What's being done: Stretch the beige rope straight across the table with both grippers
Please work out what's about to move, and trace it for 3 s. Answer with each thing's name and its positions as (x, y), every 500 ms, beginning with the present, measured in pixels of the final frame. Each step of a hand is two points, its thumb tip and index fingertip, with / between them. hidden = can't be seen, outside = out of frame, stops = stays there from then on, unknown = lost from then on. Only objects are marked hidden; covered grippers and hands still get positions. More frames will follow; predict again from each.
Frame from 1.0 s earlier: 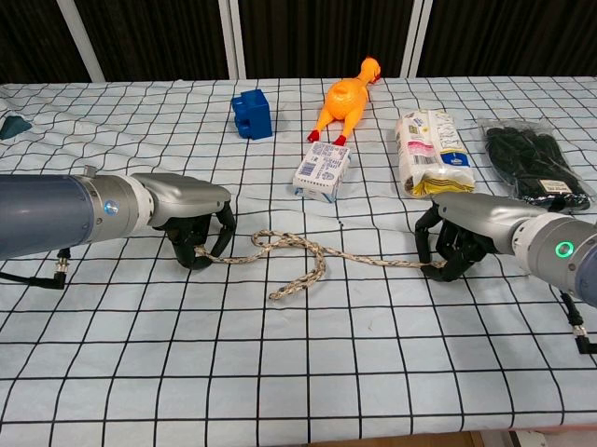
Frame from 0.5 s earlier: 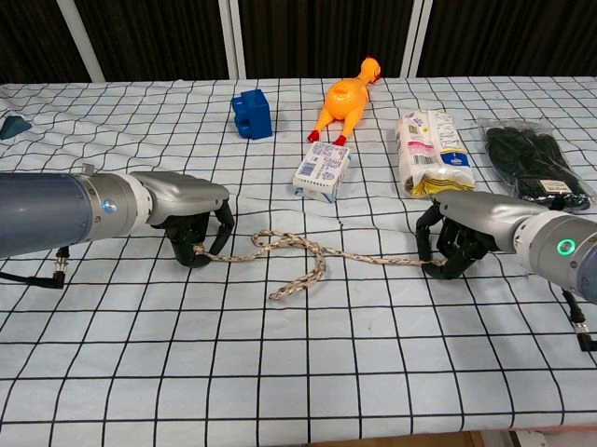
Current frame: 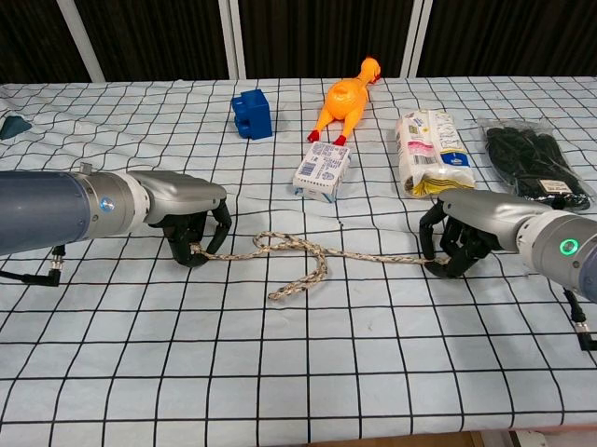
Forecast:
beige rope: (302, 257) (331, 221) (331, 211) (331, 192) (335, 202) (353, 229) (353, 229)
left robot hand: (209, 251)/(201, 260) (181, 199)/(173, 207) (97, 148)/(90, 156) (67, 155)/(62, 163) (68, 188)/(62, 195) (85, 200)/(73, 213) (97, 127)/(64, 174)
right robot hand: (430, 257)/(428, 265) (488, 211)/(486, 220) outside outside outside outside outside

